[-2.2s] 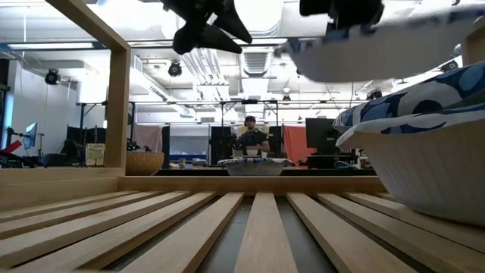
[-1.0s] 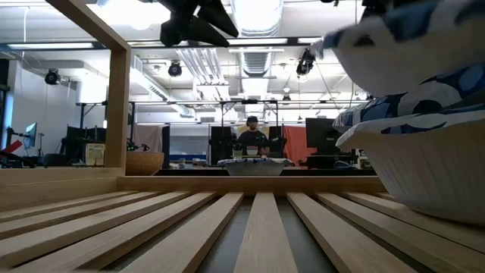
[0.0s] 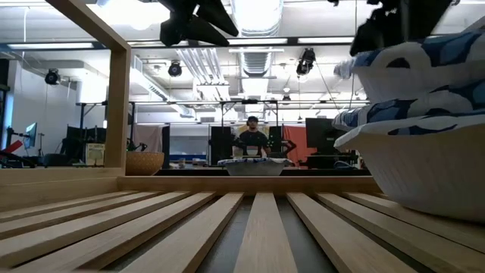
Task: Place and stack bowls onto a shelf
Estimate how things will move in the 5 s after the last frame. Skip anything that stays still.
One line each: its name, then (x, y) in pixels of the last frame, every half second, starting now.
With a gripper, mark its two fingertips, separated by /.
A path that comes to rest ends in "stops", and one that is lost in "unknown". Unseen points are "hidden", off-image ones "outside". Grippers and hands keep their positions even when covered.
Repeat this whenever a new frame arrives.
blue-patterned paper bowl: (432, 76) (443, 97) stops
blue-patterned paper bowl: (255, 167) (255, 167) (255, 167) (255, 167) (255, 167) (255, 167) (263, 159) (270, 143) (269, 113) (262, 87) (250, 67)
left gripper: (238, 35)/(229, 46) (233, 45)/(224, 55) (231, 69)/(222, 75) (219, 58)/(208, 66) (202, 51)/(193, 59) (199, 48)/(190, 57) (199, 47)/(189, 56) (201, 43)/(192, 52) (210, 34)/(205, 40) (218, 28)/(214, 33) (224, 24)/(220, 30)
right gripper: (375, 61)/(400, 59) (341, 84)/(347, 88) (316, 101)/(321, 103) (272, 112)/(277, 114) (257, 149)/(262, 151) (257, 162)/(260, 165) (265, 151)/(268, 154) (274, 129)/(278, 133) (286, 87)/(290, 94) (289, 54)/(293, 63) (282, 31)/(287, 41)

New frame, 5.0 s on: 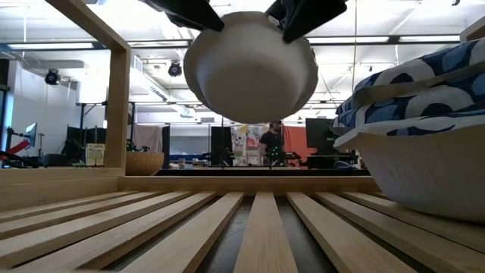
blue-patterned paper bowl: (251, 67) (241, 55) (240, 51) (288, 48) (335, 45) (383, 42) (394, 45) (406, 48) (413, 45) (416, 40) (421, 45)
left gripper: (224, 24)/(221, 31) (222, 15)/(217, 22) (224, 8)/(219, 15) outside outside outside outside outside (351, 5)/(347, 9) (349, 0)/(345, 0) outside
right gripper: (282, 32)/(287, 42) (278, 16)/(284, 26) (294, 15)/(299, 27) outside outside outside outside outside outside outside outside

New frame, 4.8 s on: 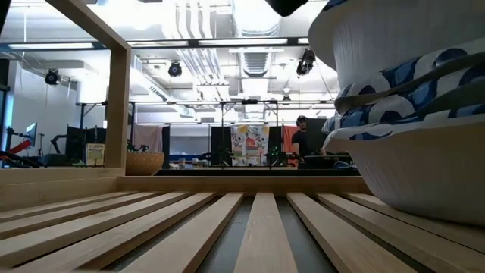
blue-patterned paper bowl: (421, 44) (421, 46) (430, 77) stops
orange patterned ceramic bowl: (141, 164) (141, 164) (141, 164) (141, 164) (141, 164) (141, 164) (141, 164) (141, 164) (141, 164) (142, 164) (153, 157)
left gripper: outside (360, 0)/(356, 3) (415, 0)/(405, 14) (382, 5)/(368, 14) (307, 43)/(303, 52) (254, 97)/(250, 100) (208, 117)/(202, 119) (161, 138)/(153, 138) (150, 154)/(145, 157) (149, 156)/(146, 159) (160, 148)/(157, 151)
right gripper: outside outside outside (352, 35)/(356, 38) (361, 56)/(367, 59) (360, 66)/(366, 68) (352, 64)/(357, 67) (343, 62)/(348, 65) (344, 66)/(348, 68) (348, 74)/(353, 77) (348, 74)/(353, 77)

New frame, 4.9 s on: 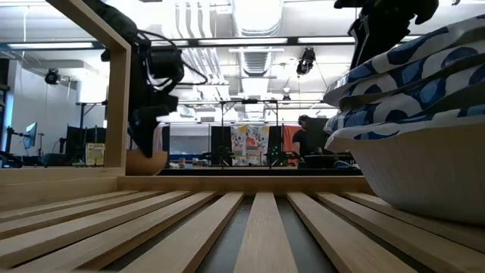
orange patterned ceramic bowl: (144, 163) (188, 132) (219, 97) (224, 37) (211, 48) (179, 81) (170, 110) (146, 128) (139, 134) (150, 136) (162, 138)
left gripper: (152, 155)/(149, 158) (193, 120)/(190, 124) (217, 74)/(214, 79) (203, 9)/(198, 9) (186, 2)/(180, 2) (170, 10)/(164, 15) (164, 43)/(157, 50) (163, 64)/(134, 64) (156, 60)/(122, 59) (145, 46)/(122, 50) (133, 32)/(123, 41)

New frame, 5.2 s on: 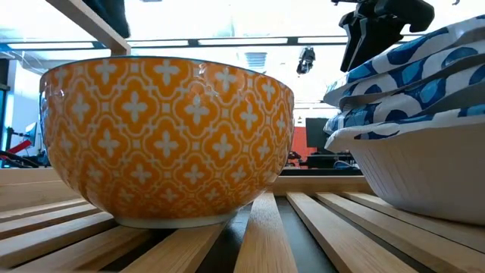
gray bowl with red interior: hidden hidden hidden hidden hidden hidden hidden hidden hidden (198, 64) (217, 66)
left gripper: (129, 27)/(124, 38) (81, 28)/(71, 40) outside outside outside outside outside outside (114, 80)/(106, 87) (156, 73)/(149, 80) (202, 69)/(196, 77)
right gripper: (340, 71)/(348, 72) (340, 71)/(348, 72) (340, 71)/(348, 72) (340, 71)/(348, 72) (340, 71)/(348, 72) (340, 71)/(348, 72) (340, 71)/(348, 72) (326, 61)/(332, 63) (312, 51)/(317, 54) (291, 37)/(296, 43) (260, 40)/(268, 47)

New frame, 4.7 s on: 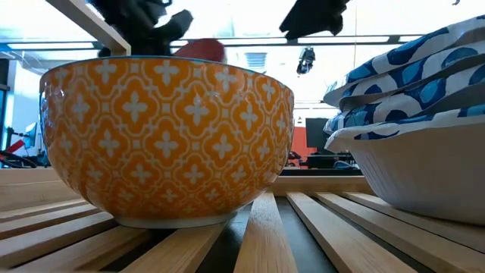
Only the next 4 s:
gray bowl with red interior: (198, 64) (230, 67) (239, 60) (245, 64) (252, 71) (262, 70) (269, 14) (243, 0) (206, 7)
left gripper: (184, 68)/(178, 76) (214, 70)/(208, 77) (221, 65)/(214, 72) (232, 60)/(219, 68) (243, 48)/(225, 60) (244, 39)/(227, 53) (232, 31)/(217, 45) (223, 22)/(208, 36) (220, 18)/(205, 32)
right gripper: (280, 30)/(286, 39) (247, 46)/(256, 53) (246, 46)/(264, 52) (253, 53)/(267, 58) (260, 61)/(271, 66) (278, 58)/(287, 63) (294, 11)/(304, 12) (288, 0)/(300, 0) (284, 0)/(301, 0)

